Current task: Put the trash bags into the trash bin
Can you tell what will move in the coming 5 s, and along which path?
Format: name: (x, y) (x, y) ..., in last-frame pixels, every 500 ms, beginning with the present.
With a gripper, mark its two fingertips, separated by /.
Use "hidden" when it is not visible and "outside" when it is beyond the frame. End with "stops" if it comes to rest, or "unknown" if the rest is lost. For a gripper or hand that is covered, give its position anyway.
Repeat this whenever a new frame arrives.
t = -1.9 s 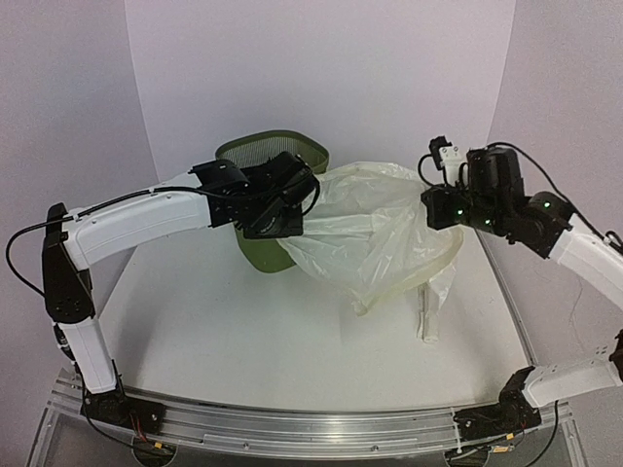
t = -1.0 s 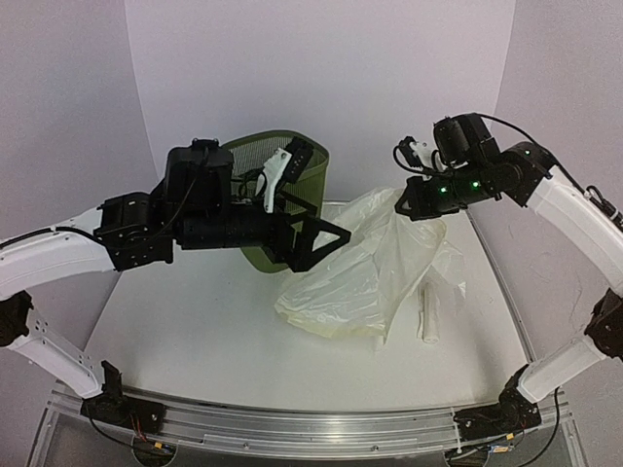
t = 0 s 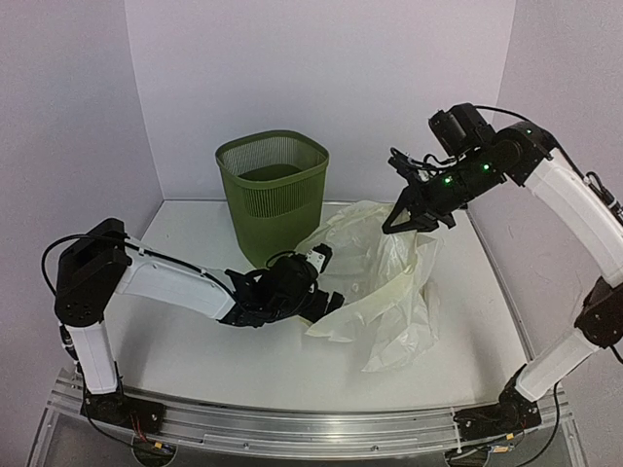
translucent yellowish trash bag: (376, 279) (360, 282) (363, 258) (366, 255) (368, 243) (386, 243) (364, 241) (363, 242) (358, 234) (364, 223) (354, 223)
robot's left gripper: (306, 284)/(341, 300) (255, 252)/(294, 257) (245, 287)/(276, 296) (279, 257)/(303, 258) (292, 186)/(292, 186) (265, 239)/(303, 247) (265, 261)/(291, 263) (283, 243)/(283, 243) (258, 227)/(282, 228) (255, 238)/(277, 237) (283, 238)/(283, 238)
robot's right gripper: (384, 230)/(384, 230) (398, 233)/(398, 233) (395, 204)/(395, 204) (395, 193)/(395, 193) (416, 187)/(416, 187) (399, 188)/(399, 188) (388, 181)/(388, 181) (389, 176)/(389, 176) (390, 177)/(390, 177) (392, 150)/(392, 150) (391, 156)/(391, 156)

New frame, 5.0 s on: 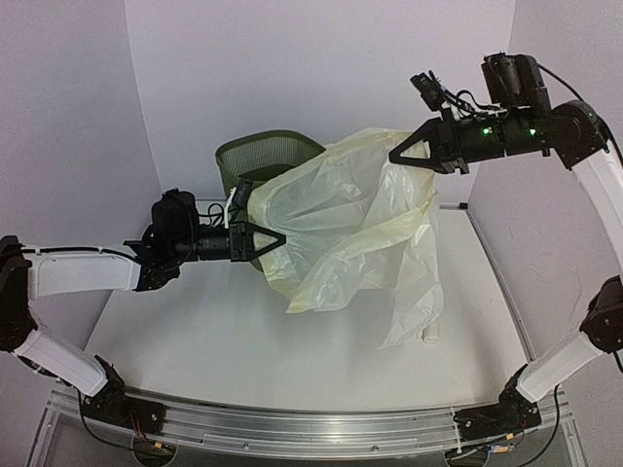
translucent yellowish trash bag: (356, 228) (322, 161) (289, 124) (177, 146) (142, 173) (175, 206) (171, 210) (153, 207) (158, 214) (157, 217) (154, 226)
green slotted trash bin: (273, 197) (273, 197) (273, 197) (273, 197) (273, 197) (273, 197) (264, 206) (257, 206) (256, 206) (256, 207) (251, 214)
robot's left gripper: (283, 238)/(283, 238) (259, 97)/(259, 97) (232, 68)/(232, 68) (89, 52)/(89, 52) (134, 103)/(135, 103) (141, 123)/(142, 123) (130, 124)/(130, 124) (113, 116)/(114, 116) (131, 129)/(131, 129) (130, 135)/(130, 135) (119, 140)/(119, 140)
robot's right gripper: (391, 156)/(391, 156) (356, 117)/(356, 117) (345, 114)/(346, 114) (329, 126)/(361, 126) (313, 157)/(342, 160) (315, 158)/(332, 161) (334, 156)/(334, 156) (315, 136)/(337, 148) (302, 168)/(321, 178) (299, 171)/(310, 178) (317, 191)/(318, 192)

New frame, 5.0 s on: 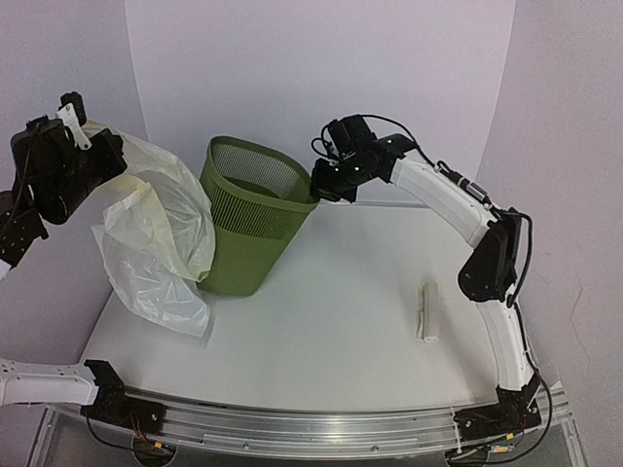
translucent yellowish trash bag: (154, 226) (160, 220) (179, 201) (198, 158) (228, 143) (269, 153) (310, 163) (314, 164) (311, 171) (315, 185) (319, 193)
green slotted trash bin: (251, 214) (316, 232) (334, 257) stops
robot's left gripper: (120, 141)/(120, 140) (121, 140)/(121, 139) (144, 119)/(144, 119) (149, 49)/(149, 49) (173, 29)/(173, 29) (185, 12)/(185, 12) (259, 97)/(259, 97) (244, 113)/(244, 113) (263, 140)/(263, 140) (273, 163)/(273, 163) (270, 163)/(270, 163)
robot's right gripper: (316, 193)/(316, 193) (373, 187)/(374, 187) (376, 190)/(398, 193) (309, 137)/(328, 143) (253, 165)/(264, 166) (310, 95)/(310, 95) (379, 127)/(379, 127) (377, 171)/(377, 171) (387, 166)/(387, 166) (341, 219)/(341, 219) (326, 228)/(327, 227)

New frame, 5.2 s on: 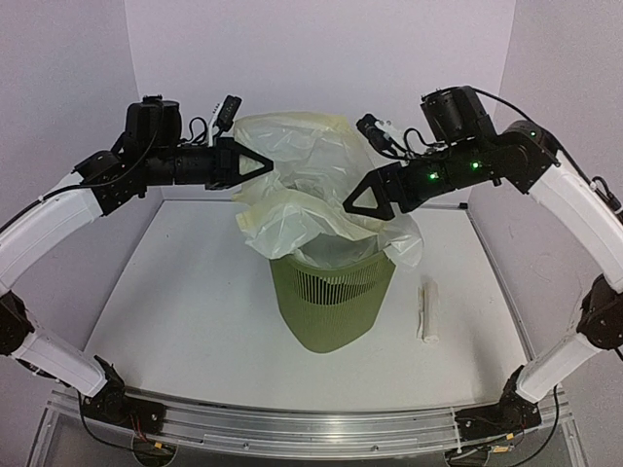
translucent yellowish trash bag: (321, 193) (319, 198) (317, 198) (314, 198) (306, 198) (304, 198) (311, 200) (311, 200) (314, 196) (321, 184) (299, 175)
robot's left gripper: (272, 166)/(272, 166) (252, 166)/(252, 165) (251, 170)/(251, 170) (248, 171)/(248, 171) (249, 174)/(249, 174) (251, 178)/(252, 178) (259, 184)/(259, 184) (262, 179)/(262, 179) (263, 169)/(263, 168) (270, 160)/(270, 160) (236, 132)/(237, 132)
robot's right gripper: (345, 206)/(367, 196) (398, 184)/(430, 175) (406, 223)/(426, 221) (403, 238)/(406, 238) (378, 217)/(378, 217) (354, 230)/(368, 228) (358, 181)/(379, 173) (325, 198)/(335, 191) (330, 218)/(330, 218) (352, 164)/(352, 164) (336, 153)/(336, 153)

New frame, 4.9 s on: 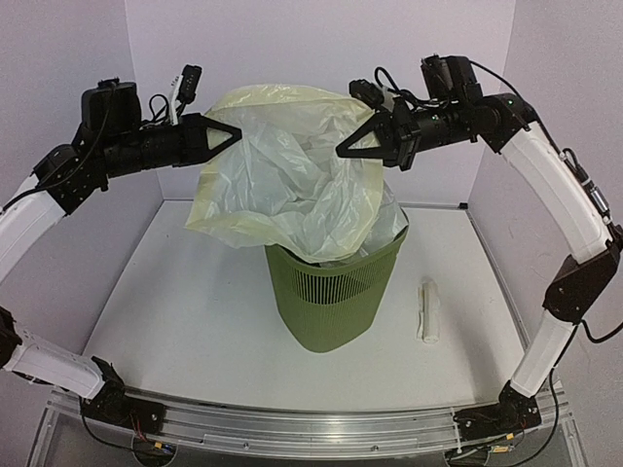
translucent yellowish trash bag: (298, 174) (303, 181) (324, 195) (325, 196) (331, 199) (336, 202) (334, 197) (335, 197) (335, 197) (333, 197) (330, 196)
robot's left gripper: (240, 135)/(241, 135) (256, 139)/(256, 139) (288, 178)/(289, 178) (277, 174)/(278, 174) (274, 201)/(274, 201) (250, 201)/(266, 199) (199, 168)/(238, 159) (217, 177)/(251, 167) (224, 205)/(249, 193) (240, 207)/(248, 202) (230, 203)/(230, 203)
robot's right gripper: (338, 153)/(338, 153) (353, 167)/(353, 167) (375, 180)/(375, 180) (382, 166)/(382, 166) (385, 207)/(385, 207) (394, 196)/(402, 207) (426, 184)/(447, 197) (424, 186)/(443, 203) (409, 208)/(422, 220) (407, 226)/(407, 226) (412, 228)/(412, 228)

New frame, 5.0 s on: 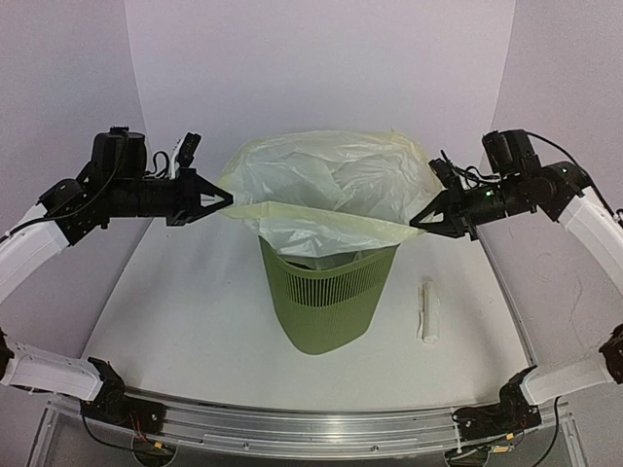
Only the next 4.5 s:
translucent yellowish trash bag: (330, 195) (326, 211) (328, 200) (325, 217) (323, 232) (328, 232) (328, 233) (327, 232) (326, 226) (326, 223)
robot's left gripper: (231, 200)/(232, 200) (223, 249)/(223, 249) (220, 222)/(220, 222) (206, 249)/(207, 249) (213, 265)/(213, 265) (210, 263)/(233, 253) (183, 236)/(205, 238) (229, 183)/(252, 197) (287, 162)/(316, 191) (331, 175)/(365, 214)
robot's right gripper: (411, 225)/(411, 225) (413, 265)/(413, 265) (414, 233)/(414, 233) (415, 271)/(415, 271) (409, 277)/(409, 277) (408, 272)/(421, 277) (431, 249)/(452, 234) (401, 220)/(412, 197) (399, 179)/(399, 179) (388, 157)/(388, 157)

